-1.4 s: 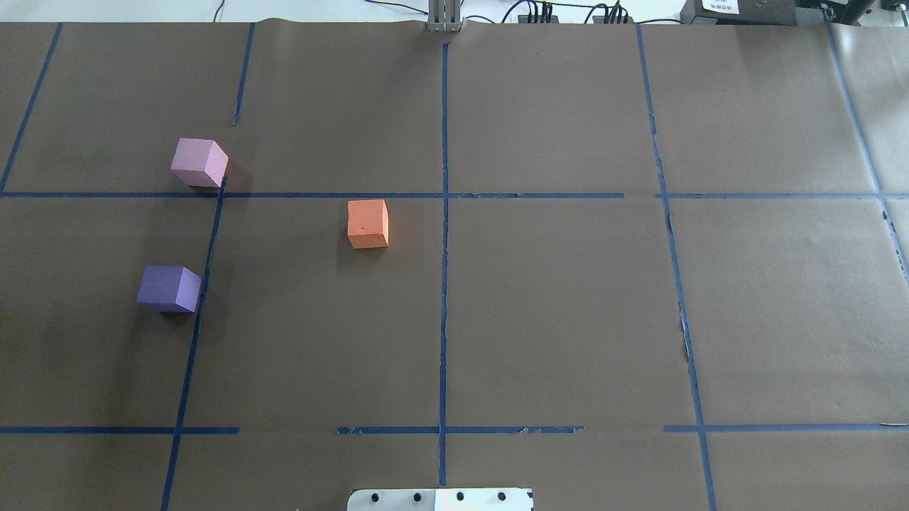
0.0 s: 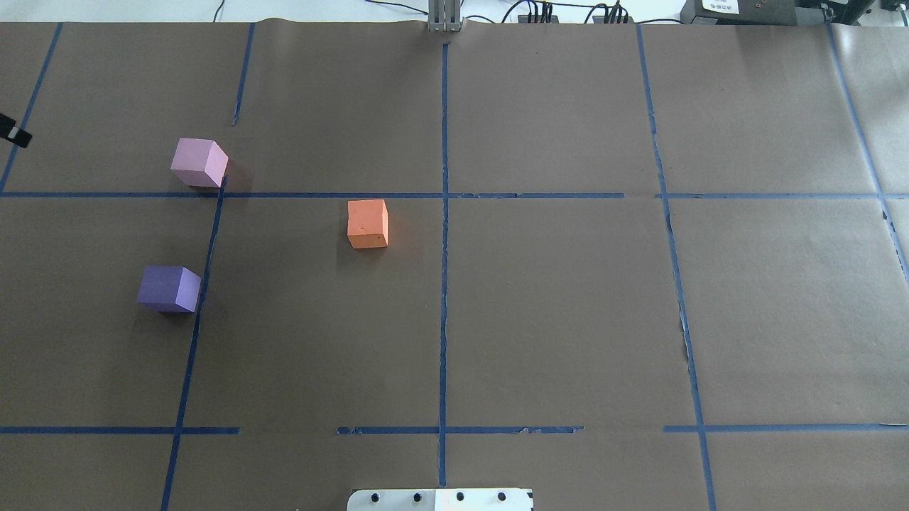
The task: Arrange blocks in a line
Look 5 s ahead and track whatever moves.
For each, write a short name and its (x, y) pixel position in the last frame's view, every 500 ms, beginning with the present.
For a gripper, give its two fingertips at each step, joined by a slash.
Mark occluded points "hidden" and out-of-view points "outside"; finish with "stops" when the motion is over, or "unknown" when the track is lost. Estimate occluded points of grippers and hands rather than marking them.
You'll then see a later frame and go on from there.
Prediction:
orange block: (368, 223) (368, 223) (368, 223) (368, 223) (368, 223) (365, 227) (326, 221) (238, 199) (189, 206) (178, 219) (178, 220)
robot's left gripper: (53, 120)/(99, 133) (227, 154)/(279, 154) (306, 184)/(358, 177) (333, 197)/(384, 191) (338, 218)/(388, 214) (346, 229)/(382, 226) (329, 230)/(358, 228) (225, 196)/(254, 199) (170, 209)/(199, 214) (155, 211)/(201, 219) (136, 186)/(187, 192)

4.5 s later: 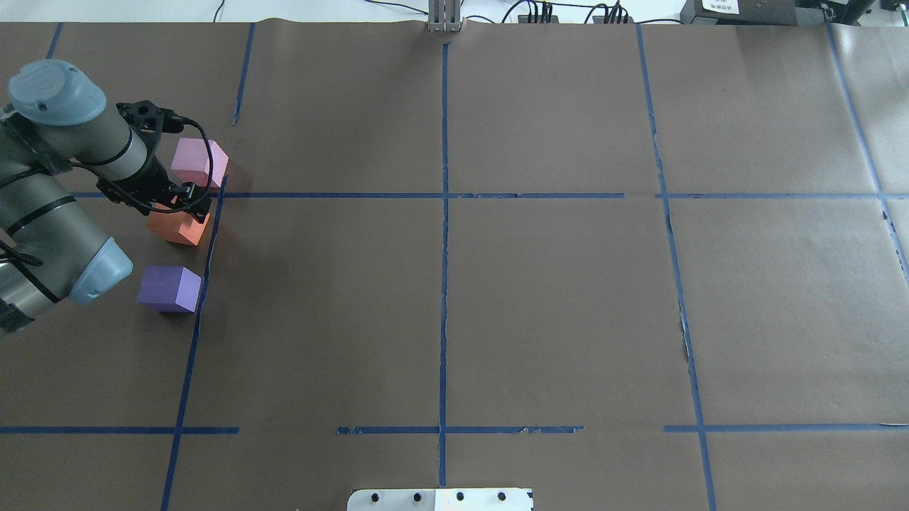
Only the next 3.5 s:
robot's left gripper: (154, 211)/(202, 219) (134, 184)/(185, 190) outside/(25, 131) outside outside stops

